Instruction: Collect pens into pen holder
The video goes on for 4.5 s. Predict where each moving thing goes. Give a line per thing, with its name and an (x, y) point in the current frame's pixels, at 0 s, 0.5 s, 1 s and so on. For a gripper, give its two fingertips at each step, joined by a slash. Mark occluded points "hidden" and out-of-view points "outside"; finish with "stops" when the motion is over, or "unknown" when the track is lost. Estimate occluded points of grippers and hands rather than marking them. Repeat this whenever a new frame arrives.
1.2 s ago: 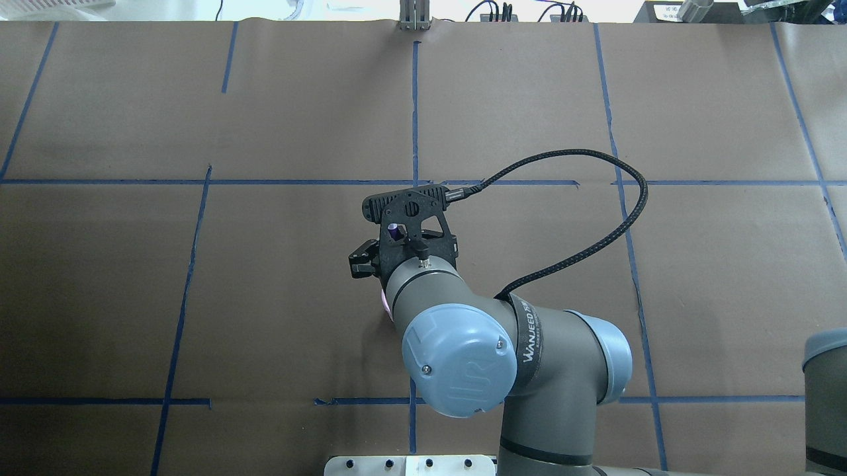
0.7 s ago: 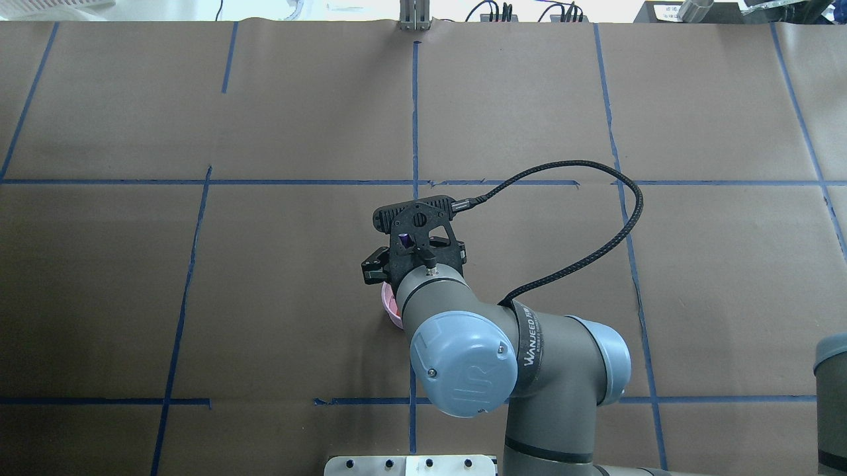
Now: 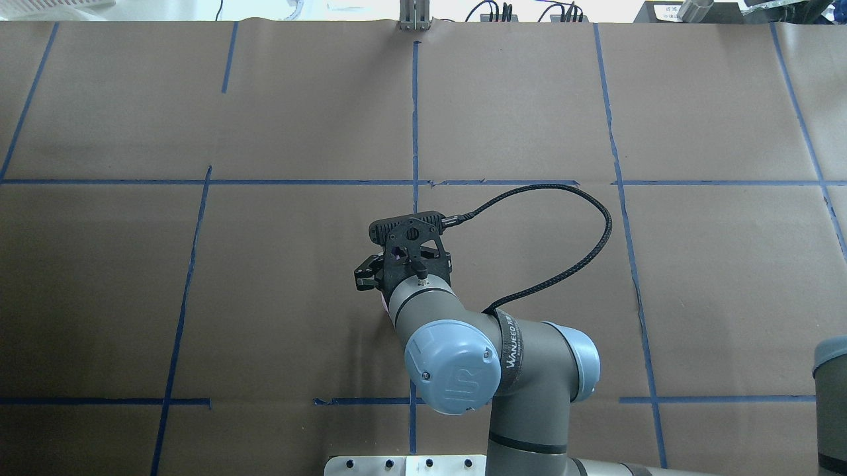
robot's right gripper: (387, 251)/(397, 249) (369, 252)/(411, 244) (382, 231)/(442, 221) (476, 197)/(534, 189) (626, 160)/(680, 144) (765, 126)/(813, 105) outside outside outside outside

